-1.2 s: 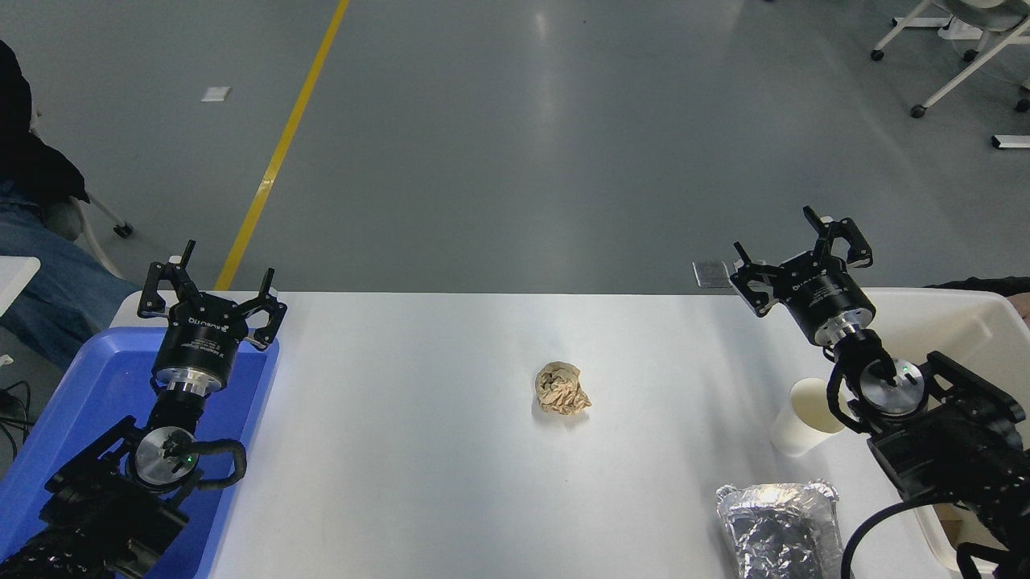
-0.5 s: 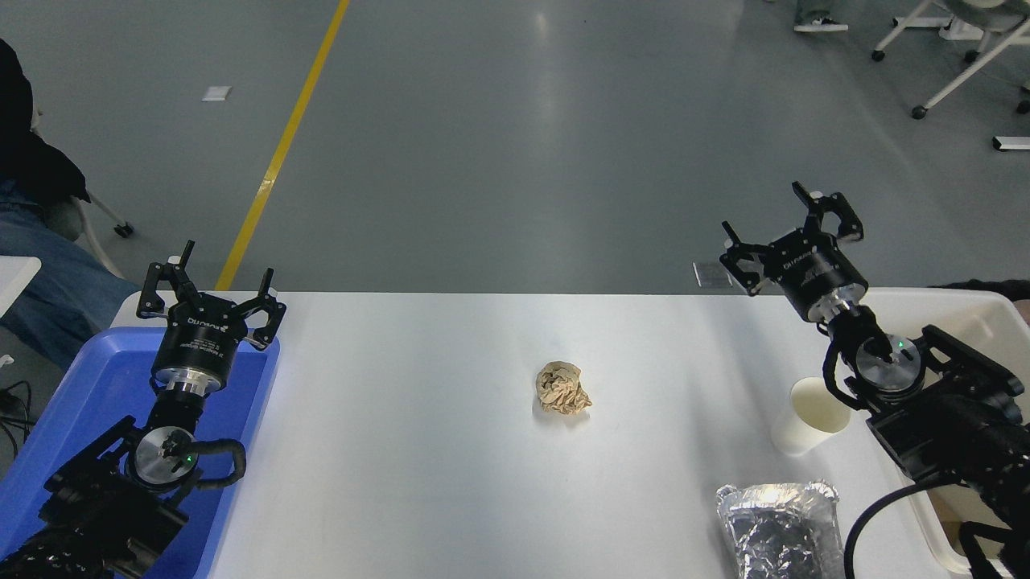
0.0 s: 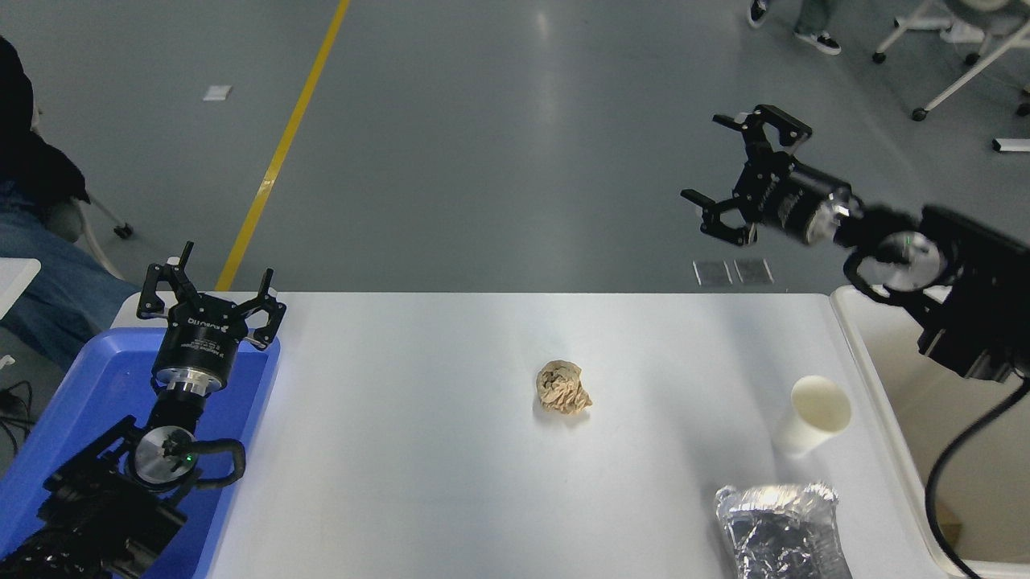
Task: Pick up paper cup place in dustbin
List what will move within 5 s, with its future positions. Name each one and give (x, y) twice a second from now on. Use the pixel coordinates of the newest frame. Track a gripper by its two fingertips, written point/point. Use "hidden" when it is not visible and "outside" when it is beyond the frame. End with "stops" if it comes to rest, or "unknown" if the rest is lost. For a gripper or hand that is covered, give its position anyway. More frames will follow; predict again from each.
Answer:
white paper cup: (809, 417) (809, 417) (809, 417) (809, 417) (809, 417) (809, 417) (810, 417) (824, 421) (816, 363) (830, 258) (873, 199)
robot's right gripper: (674, 122)/(672, 194) (637, 277)/(704, 296) (646, 367)/(735, 368) (653, 380)/(745, 378) (728, 364)/(809, 354) (840, 387)/(916, 381) (837, 418)/(887, 420) (858, 427)/(858, 427) (840, 368)/(840, 368) (859, 245)/(859, 245) (897, 182)/(897, 182)

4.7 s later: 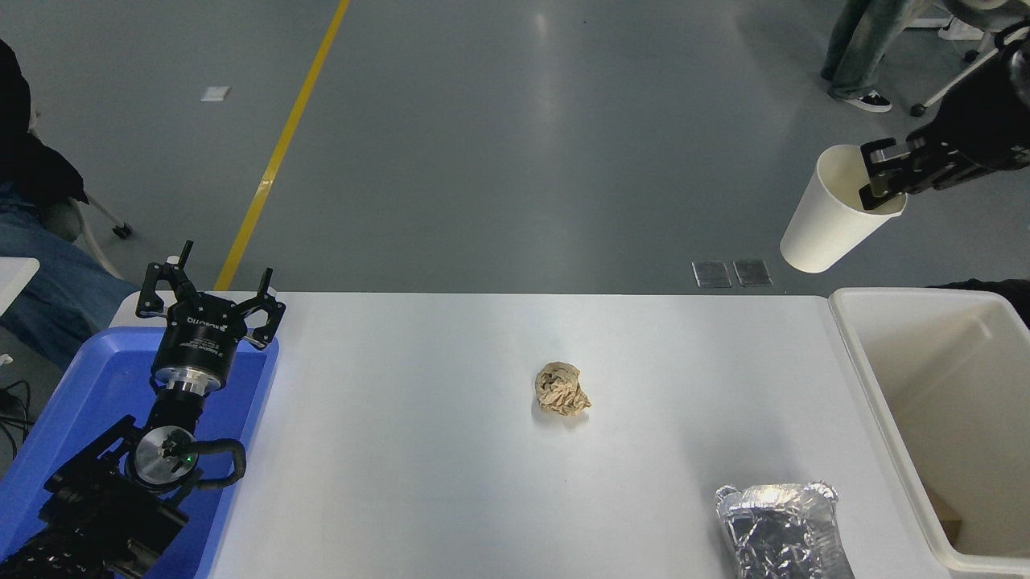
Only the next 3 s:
white paper cup: (842, 207) (894, 193) (1024, 278) (1008, 379) (932, 455) hidden hidden
robot's right gripper: (875, 207)/(875, 207) (937, 193)/(937, 193) outside outside (963, 428)/outside (932, 357)/(1009, 375) (801, 332)/(879, 334)

